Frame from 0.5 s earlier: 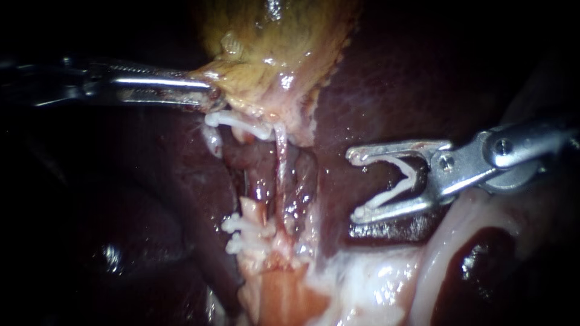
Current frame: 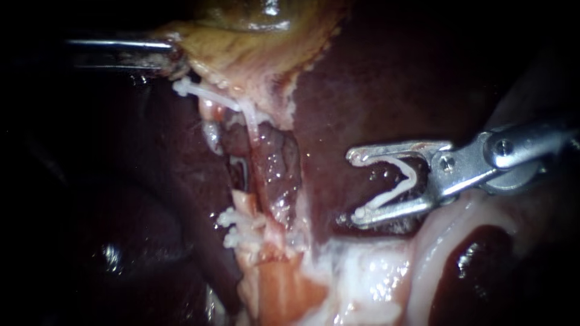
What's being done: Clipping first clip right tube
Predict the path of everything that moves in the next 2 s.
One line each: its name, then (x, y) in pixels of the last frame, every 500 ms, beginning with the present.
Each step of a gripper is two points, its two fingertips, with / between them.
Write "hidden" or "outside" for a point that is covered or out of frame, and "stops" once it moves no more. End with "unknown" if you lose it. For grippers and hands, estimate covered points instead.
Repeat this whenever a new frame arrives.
white surgical clip: (390, 184) (324, 194) (302, 220) (281, 247) (267, 263)
right gripper: (347, 155)/(352, 219) (287, 166)/(285, 226) (262, 196)/(264, 253) (237, 226)/(242, 280) (222, 245)/(228, 296)

